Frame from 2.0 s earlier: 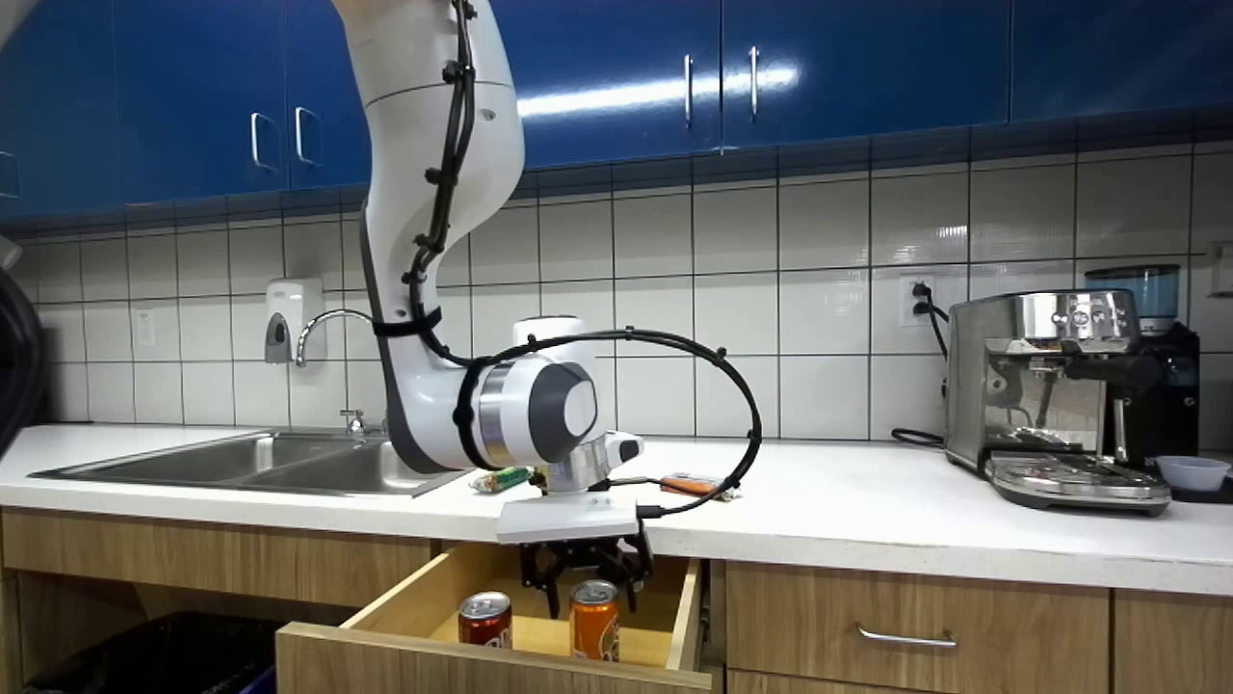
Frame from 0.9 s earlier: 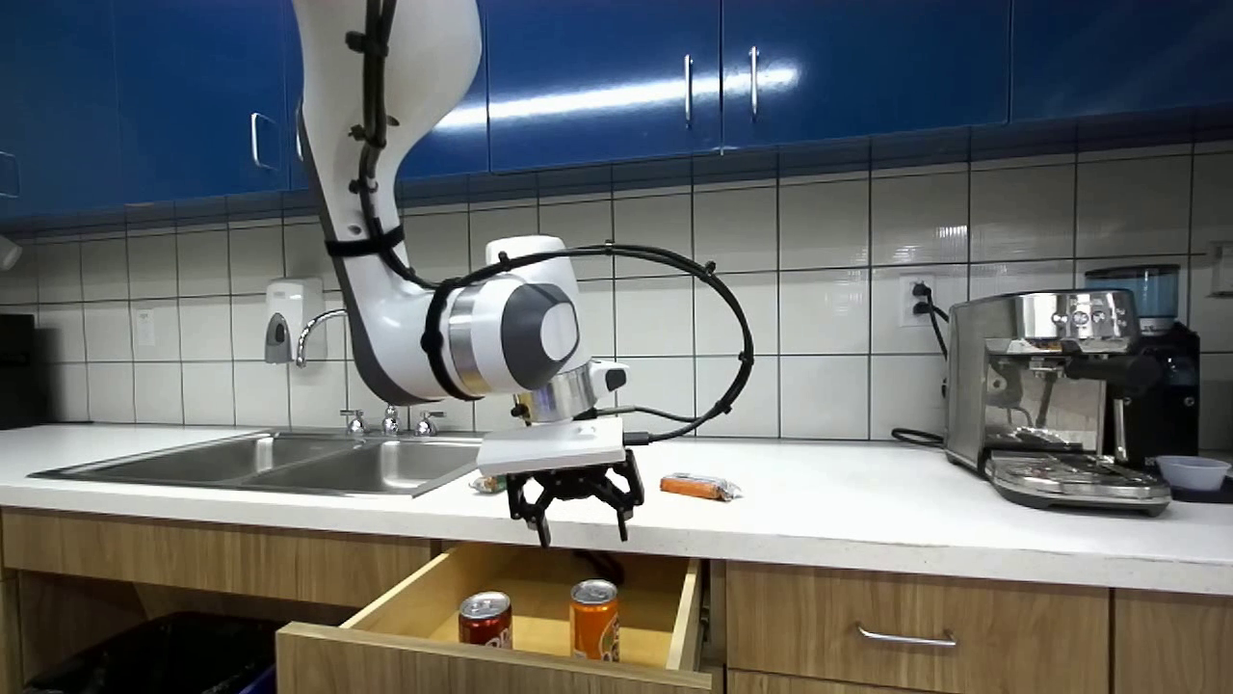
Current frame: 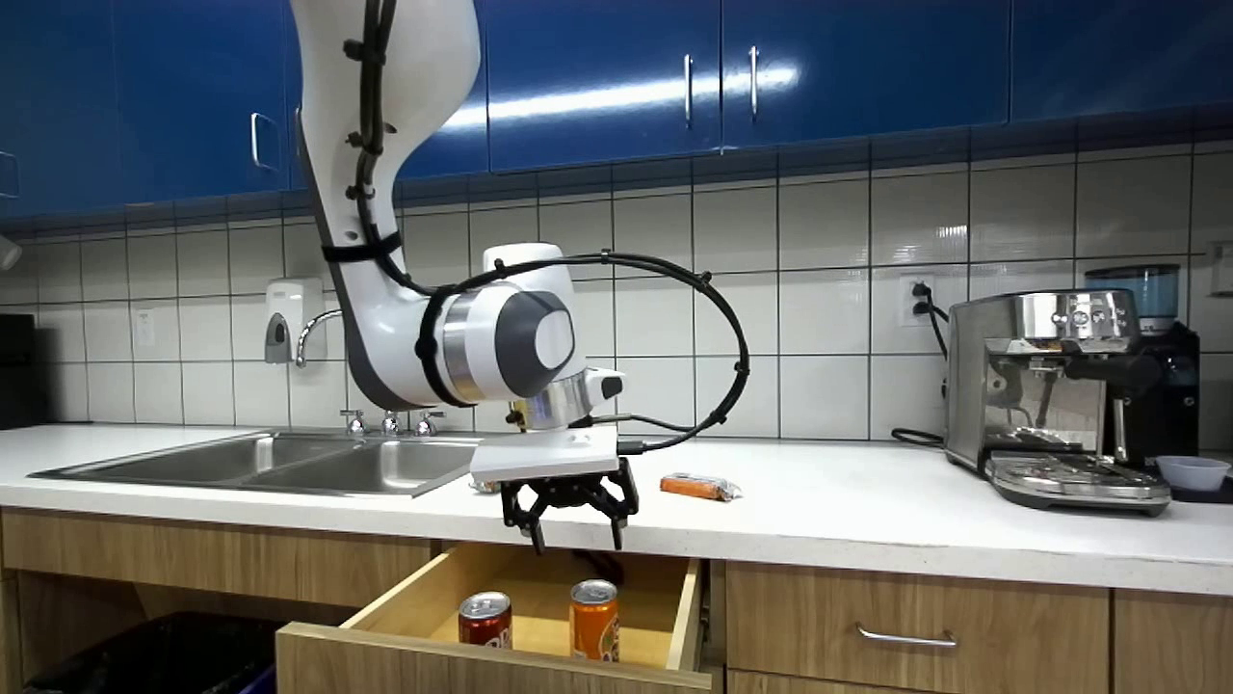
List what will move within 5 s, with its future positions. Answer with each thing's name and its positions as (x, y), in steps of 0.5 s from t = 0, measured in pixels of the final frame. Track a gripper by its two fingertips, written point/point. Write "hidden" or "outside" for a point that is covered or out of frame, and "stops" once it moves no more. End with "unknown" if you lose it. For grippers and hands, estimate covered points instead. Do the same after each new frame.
gripper: (615, 544)/(542, 554) (587, 540)/(513, 547) (573, 542)/(497, 546) (545, 545)/(468, 541) (530, 559)/(451, 555) (515, 587)/(430, 585) (502, 596)/(415, 593) stops

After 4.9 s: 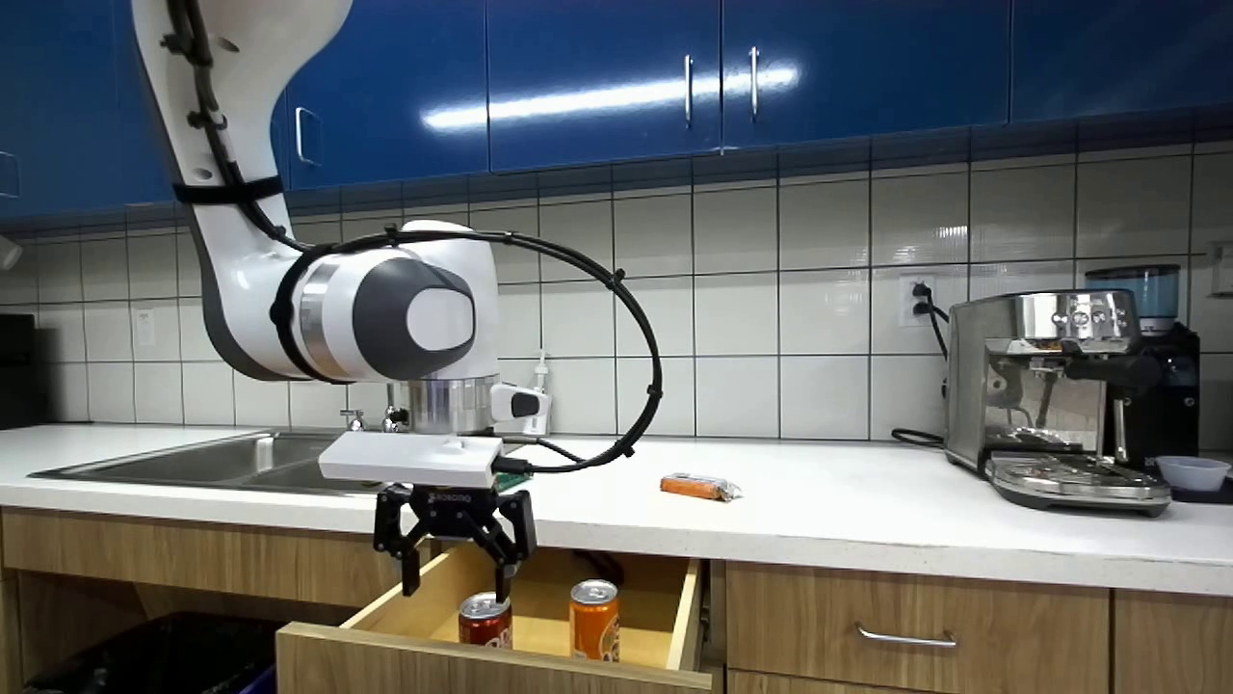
gripper: (500, 596)/(414, 593) (501, 596)/(414, 593) (507, 596)/(421, 593) (494, 616)/(406, 607) (491, 619)/(401, 611) (469, 630)/(375, 622) (455, 639)/(359, 631) (453, 653)/(356, 644) (454, 674)/(356, 666) (461, 691)/(363, 686) (472, 690)/(374, 691)

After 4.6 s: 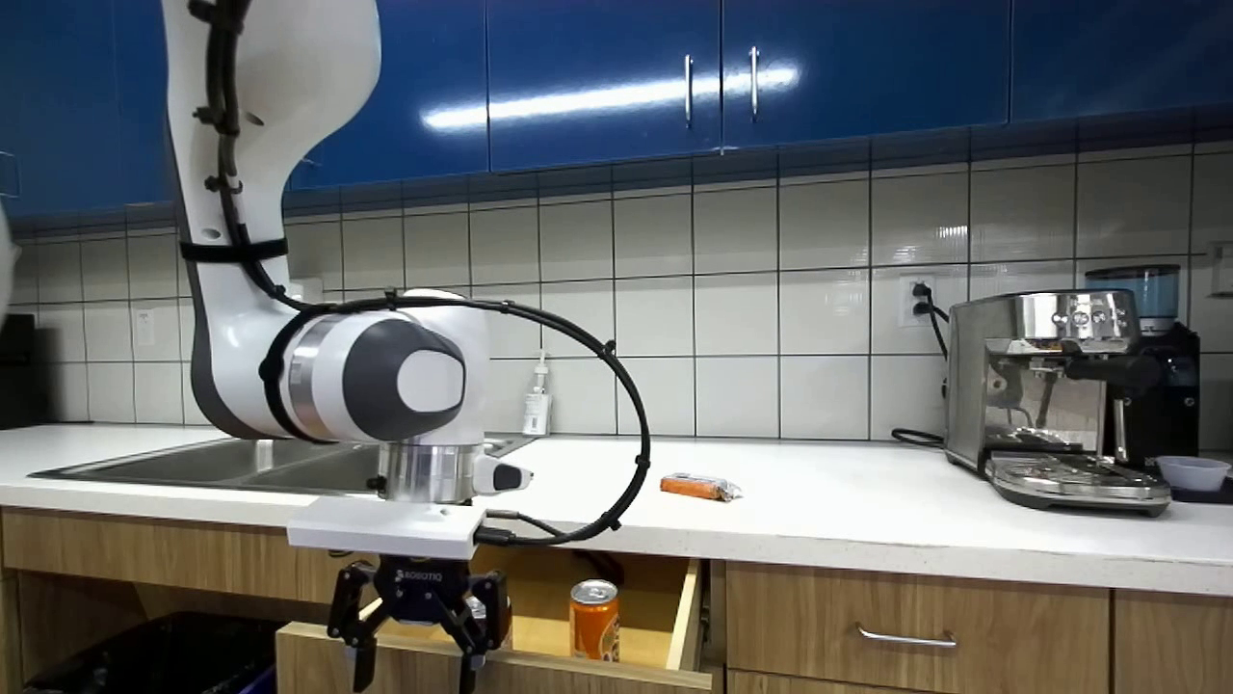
gripper: (463, 692)/(366, 688) (473, 689)/(375, 691) (484, 679)/(388, 684) (498, 671)/(408, 671) (508, 666)/(421, 664) (513, 666)/(426, 664) (523, 664)/(435, 663) (524, 664)/(436, 662) (520, 665)/(433, 663) (521, 664)/(434, 662) (536, 653)/(452, 649)

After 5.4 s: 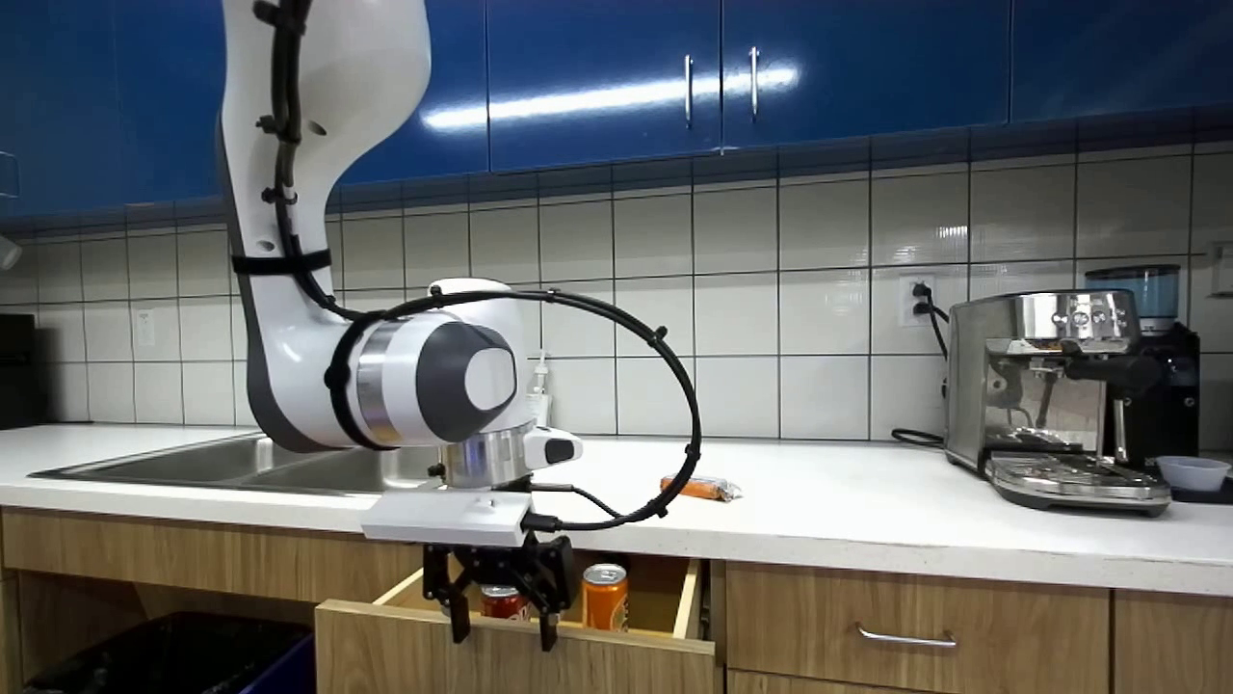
wooden drawer with metal handle: (543, 636) (549, 632) (555, 628) (557, 626) (559, 624) (561, 622) (564, 619) (566, 616) stops
red soda can: (505, 615) (513, 607) (520, 600) (525, 596) (529, 592) (533, 589) (537, 585) (540, 581) stops
orange soda can: (605, 607) (609, 601) (613, 594) (614, 591) (616, 588) (617, 585) (618, 583) stops
gripper: (546, 643)/(464, 640) (560, 639)/(480, 636) (571, 632)/(494, 630) (577, 626)/(501, 625) (580, 619)/(507, 618) (583, 615)/(511, 614) (588, 608)/(517, 608) (596, 600)/(528, 599) (604, 593)/(537, 593) stops

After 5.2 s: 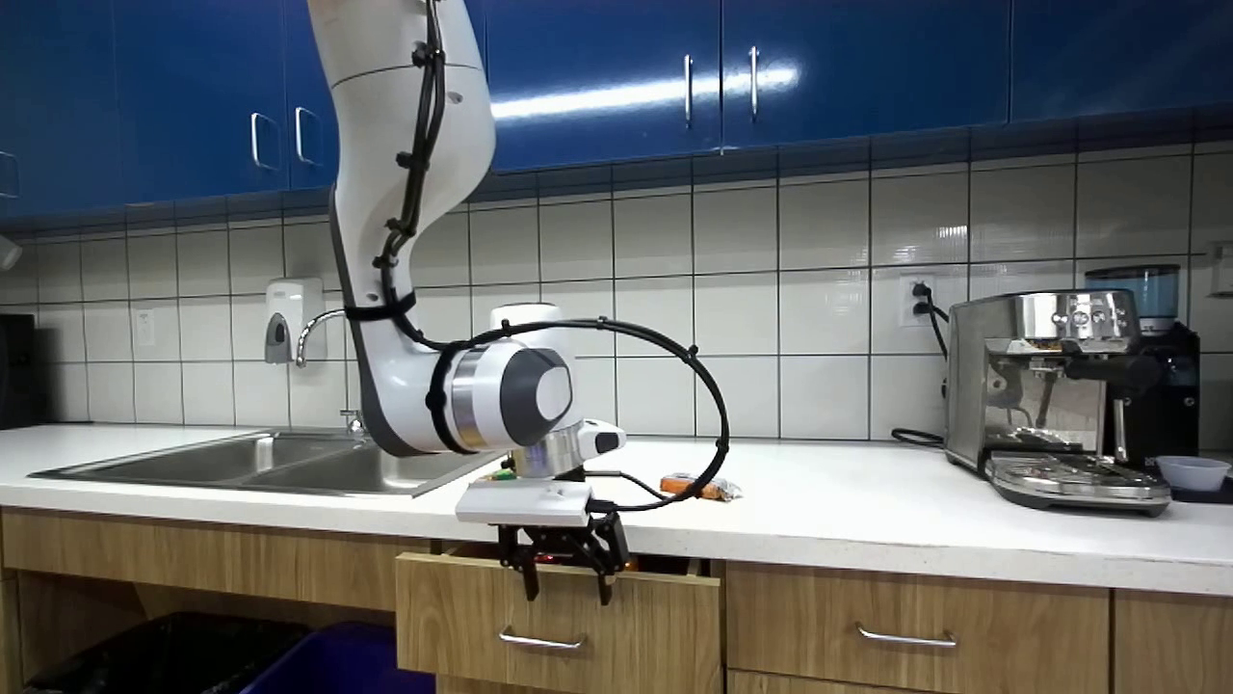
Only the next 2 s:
gripper: (604, 599)/(535, 598) (583, 587)/(512, 585) (570, 528)/(499, 529) (575, 472)/(506, 475) (580, 455)/(511, 460)

